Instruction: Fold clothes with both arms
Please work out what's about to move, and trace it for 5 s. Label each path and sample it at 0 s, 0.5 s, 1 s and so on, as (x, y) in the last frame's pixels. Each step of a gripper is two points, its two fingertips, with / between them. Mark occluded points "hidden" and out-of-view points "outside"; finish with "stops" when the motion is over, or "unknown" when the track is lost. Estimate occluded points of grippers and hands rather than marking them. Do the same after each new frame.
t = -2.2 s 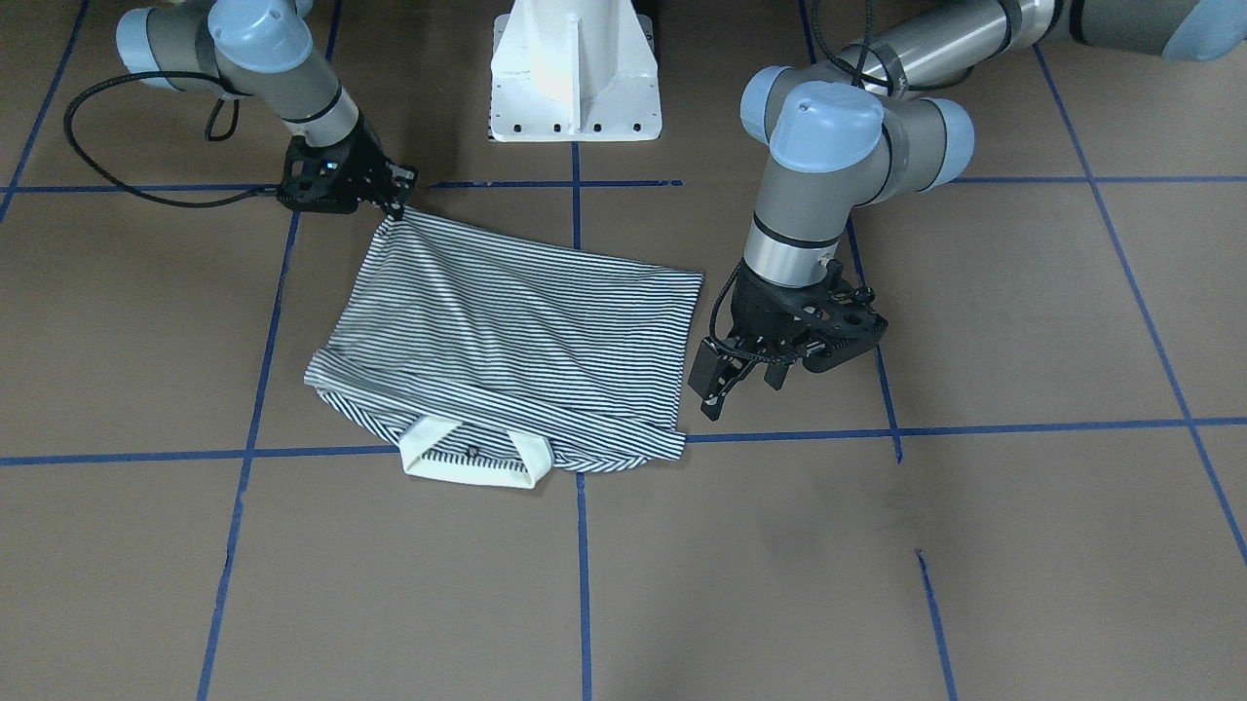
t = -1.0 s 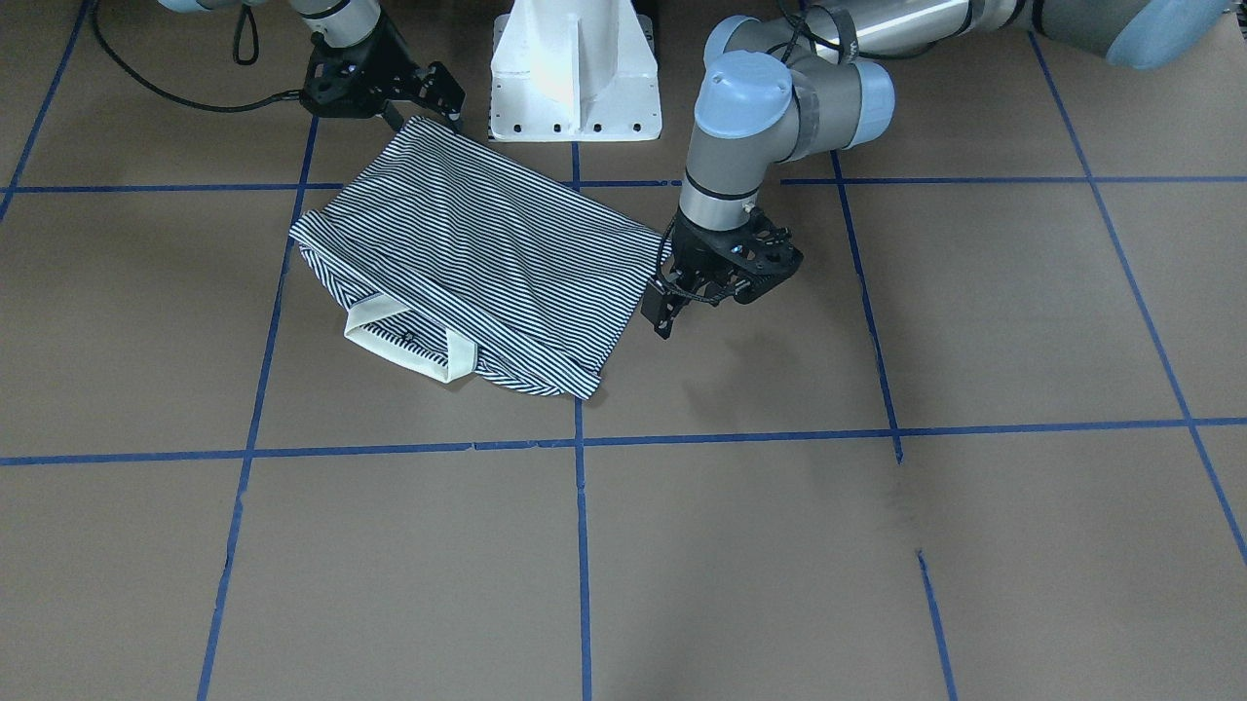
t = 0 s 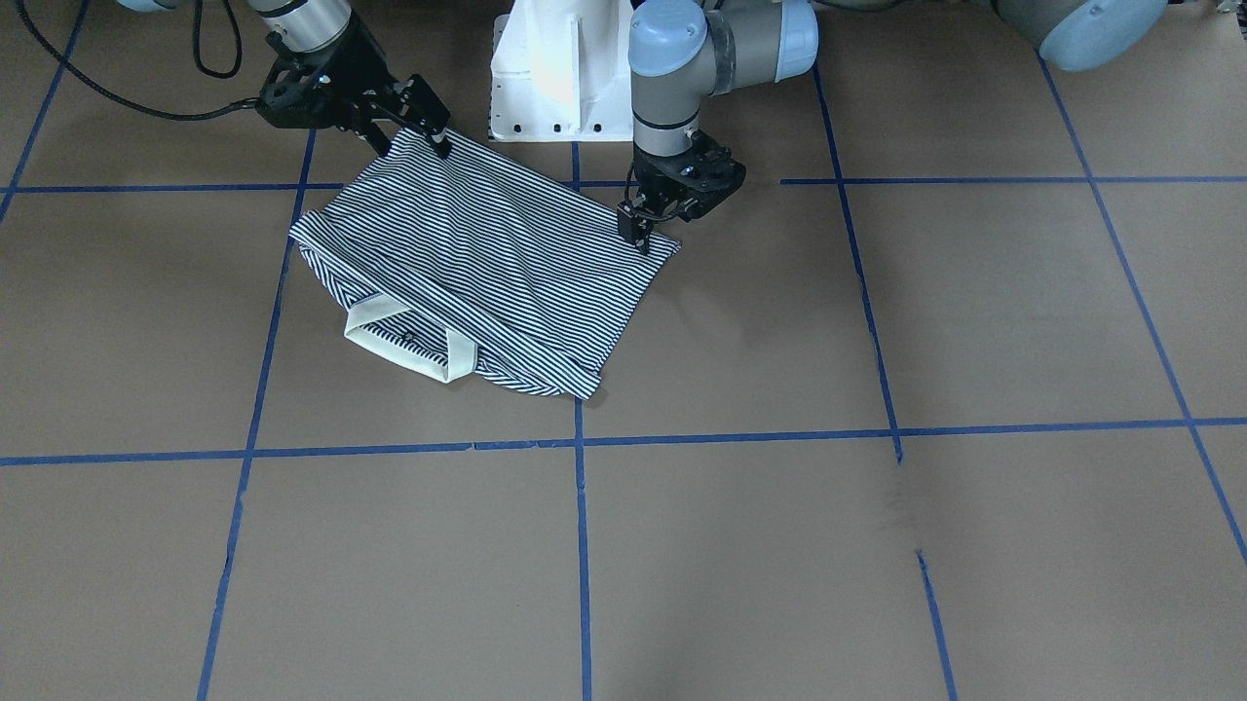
striped shirt with white collar: (477, 265) (477, 265) (479, 267) (481, 271) (523, 313) (565, 354) (576, 371) (584, 385) stops
robot's left gripper: (681, 226)/(642, 256) (685, 239)/(650, 266) (672, 261)/(669, 263) (696, 299)/(695, 300) (726, 384)/(725, 386) (700, 485)/(699, 486) (709, 547)/(707, 547) (709, 552)/(677, 567) (749, 523)/(686, 552) (803, 444)/(737, 464) (830, 409)/(762, 426)
robot's right gripper: (446, 154)/(391, 153) (444, 155)/(389, 154) (445, 155)/(389, 154) (450, 154)/(394, 153) (452, 153)/(396, 153) (452, 154)/(397, 154) (453, 154)/(397, 154) (450, 163)/(395, 162) (463, 189)/(404, 188) (521, 220)/(456, 219) (562, 233)/(496, 233)

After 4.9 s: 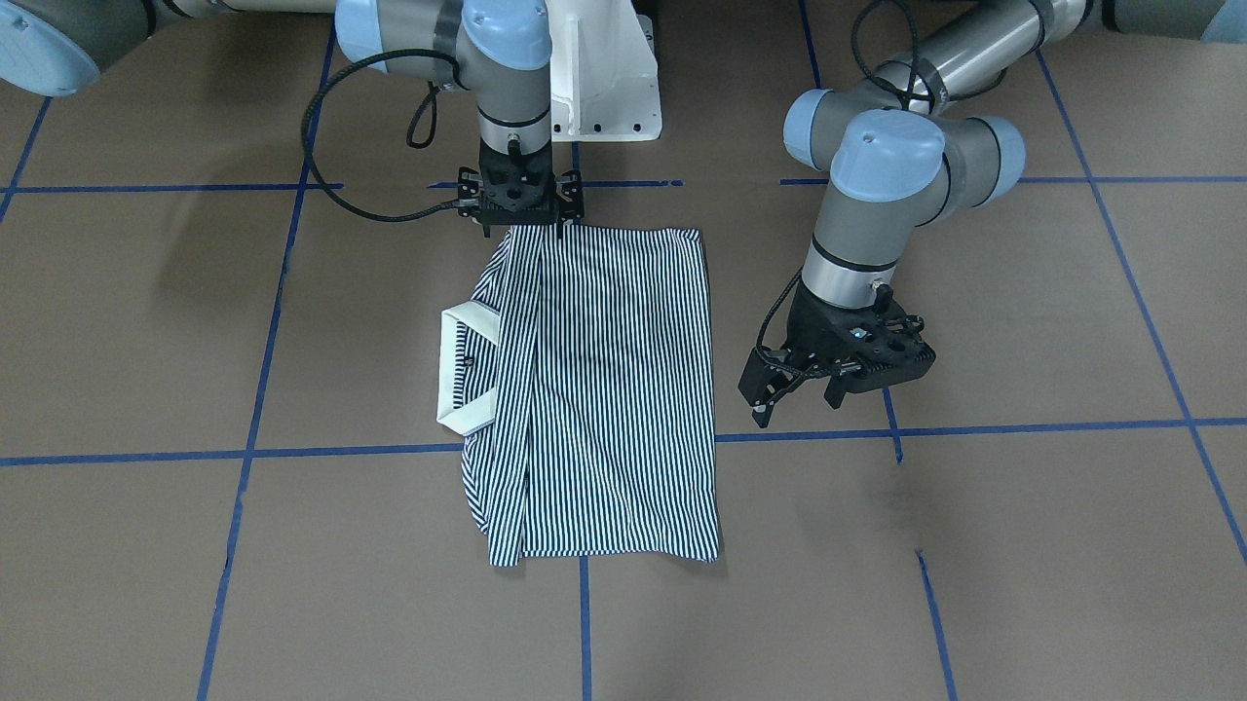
robot's right gripper: (557, 231)/(492, 231) (569, 241)/(506, 241) (553, 237)/(491, 238) (546, 233)/(485, 233) (534, 231)/(474, 231) (497, 227)/(435, 227) (456, 221)/(391, 221) (513, 251)/(447, 259) (540, 291)/(476, 300) (528, 300)/(464, 308) (498, 314)/(432, 321)

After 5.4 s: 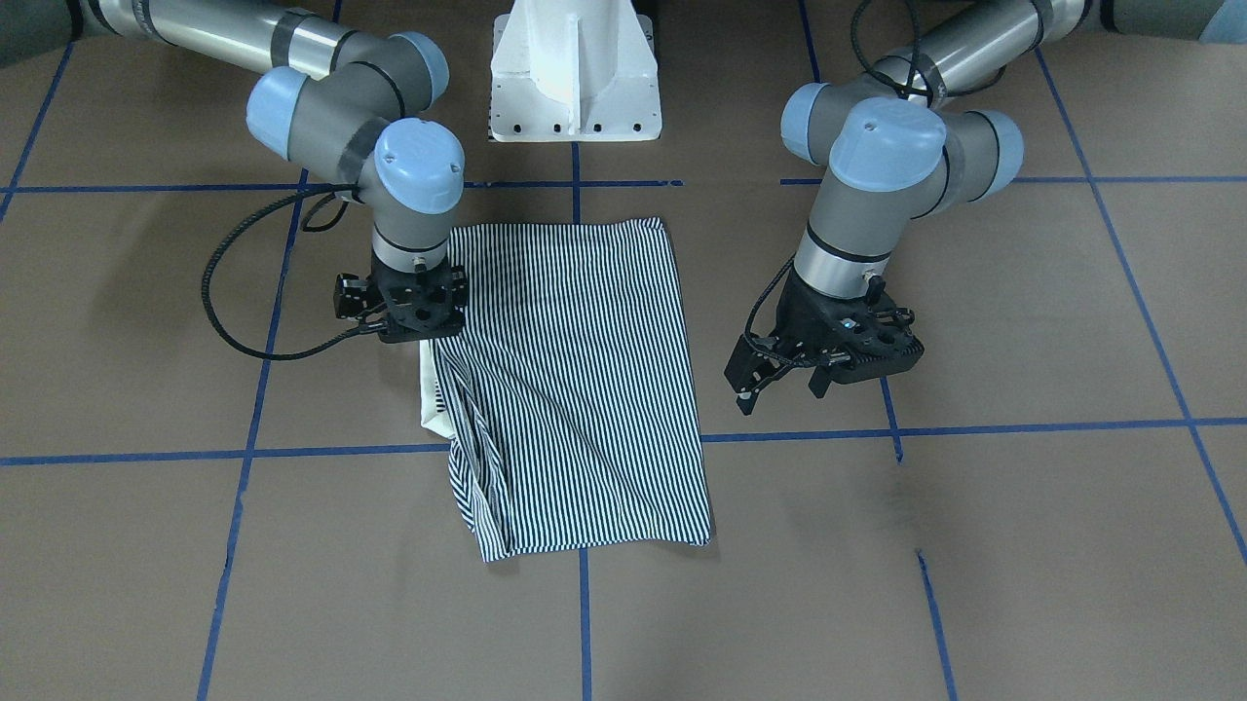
robot's left gripper: (813, 399)/(746, 413) (813, 399)/(745, 413) (812, 396)/(745, 409) (815, 397)/(747, 411) (813, 397)/(746, 411) (802, 388)/(735, 400) (769, 324)/(707, 336) (698, 239)/(648, 266) (678, 232)/(633, 262) (672, 236)/(630, 265) (667, 236)/(629, 261)
robot's right gripper: (438, 318)/(369, 326) (432, 323)/(362, 333) (504, 389)/(434, 402) (497, 432)/(427, 449) (464, 455)/(391, 474) (387, 490)/(308, 515) (426, 438)/(347, 462) (439, 378)/(361, 396) (451, 366)/(374, 382) stops

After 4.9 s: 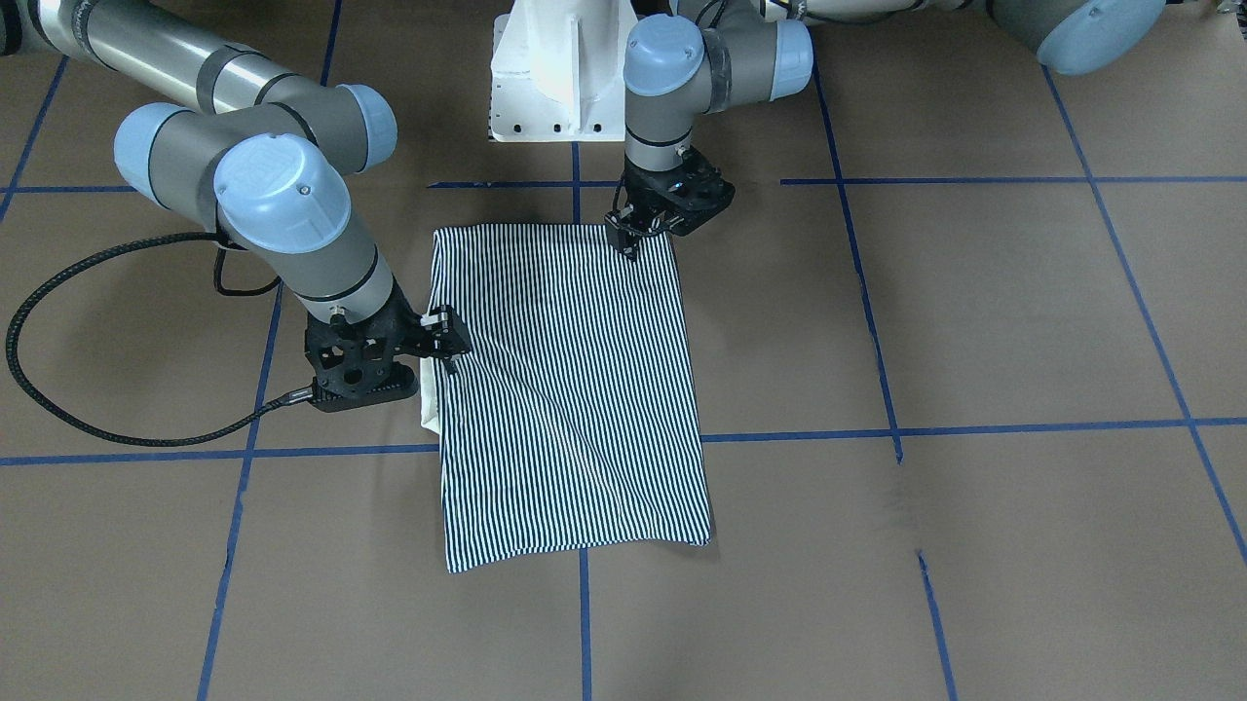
robot's left gripper: (668, 236)/(630, 262) (665, 236)/(630, 259) (656, 243)/(638, 255) (649, 244)/(647, 244) (661, 226)/(659, 227) stops
robot's right gripper: (452, 366)/(375, 381) (453, 365)/(376, 380) (450, 365)/(373, 380) (451, 363)/(374, 378) (469, 347)/(394, 354) (525, 297)/(460, 279) (545, 268)/(497, 236) (533, 258)/(491, 223) (526, 252)/(485, 215) stops

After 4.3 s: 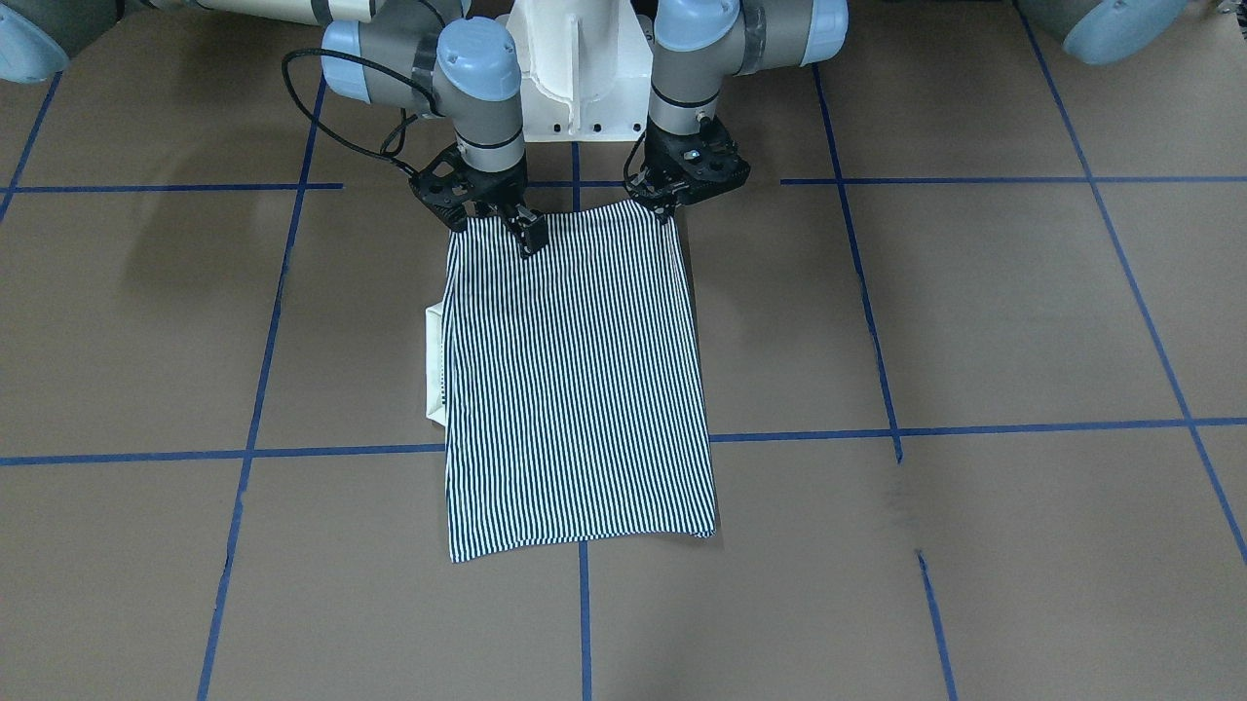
striped shirt with white collar: (573, 380) (573, 378) (573, 377) (573, 373) (575, 363) (576, 353) (577, 345) (578, 339) (579, 334) (580, 356) (580, 379)
robot's left gripper: (664, 225)/(662, 225) (664, 225)/(662, 225) (665, 225)/(663, 226) (667, 226)/(666, 226) (664, 224)/(662, 225) (664, 208)/(662, 209) (661, 168)/(659, 168) (661, 161)/(659, 162) (672, 209)/(671, 210) (683, 253)/(681, 253) (729, 377)/(722, 380)
robot's right gripper: (527, 253)/(486, 216) (523, 259)/(482, 222) (522, 261)/(482, 225) (520, 250)/(503, 234) (517, 242)/(514, 239) (520, 229)/(517, 226) (522, 183)/(519, 181) (520, 190)/(517, 188) (505, 238)/(501, 236) (520, 298)/(517, 296) (522, 408)/(513, 402)

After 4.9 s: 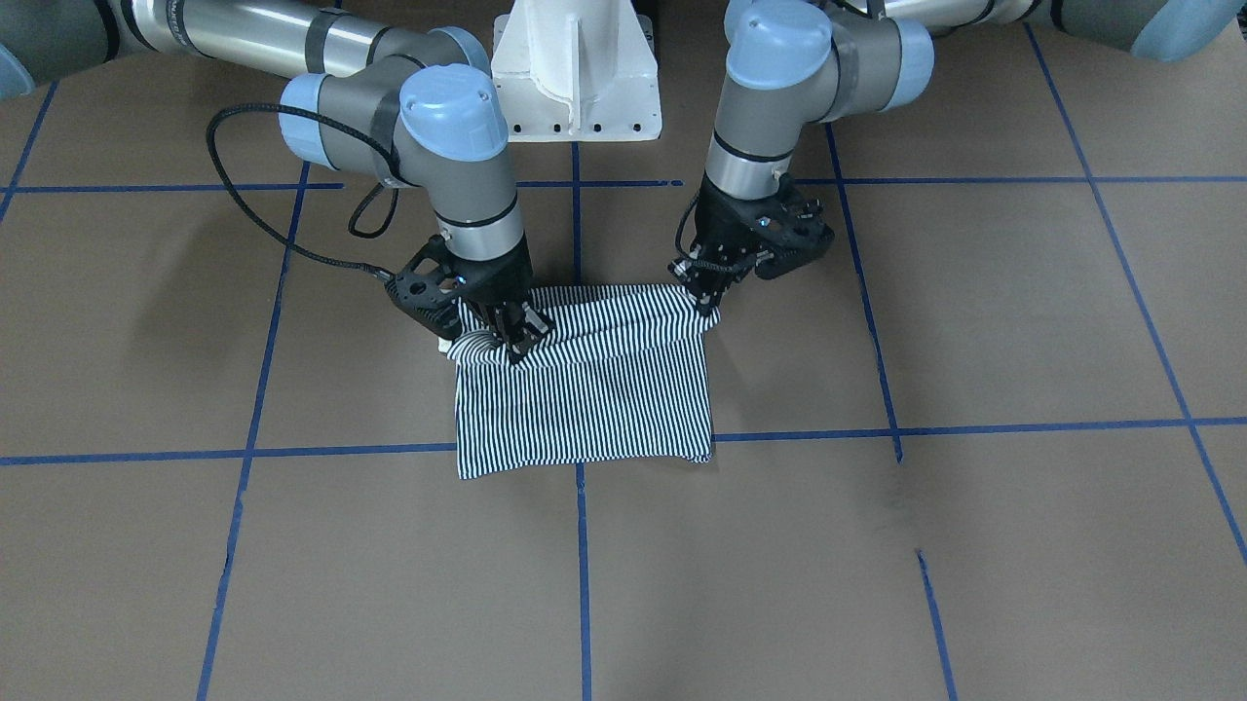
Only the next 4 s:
striped shirt with white collar: (581, 378) (579, 389) (578, 401) stops
robot's left gripper: (719, 357)/(715, 359) (803, 439)/(756, 462) (804, 411)/(742, 435) (747, 380)/(690, 405) (675, 390)/(620, 417) (661, 419)/(607, 446) (663, 438)/(608, 465) (732, 517)/(675, 545) (838, 542)/(774, 563)
robot's right gripper: (521, 391)/(515, 387) (516, 494)/(469, 462) (521, 486)/(455, 452) (476, 468)/(398, 448) (377, 485)/(292, 474) (337, 485)/(251, 475) (324, 483)/(237, 472) (305, 457)/(220, 448) (240, 431)/(155, 429)

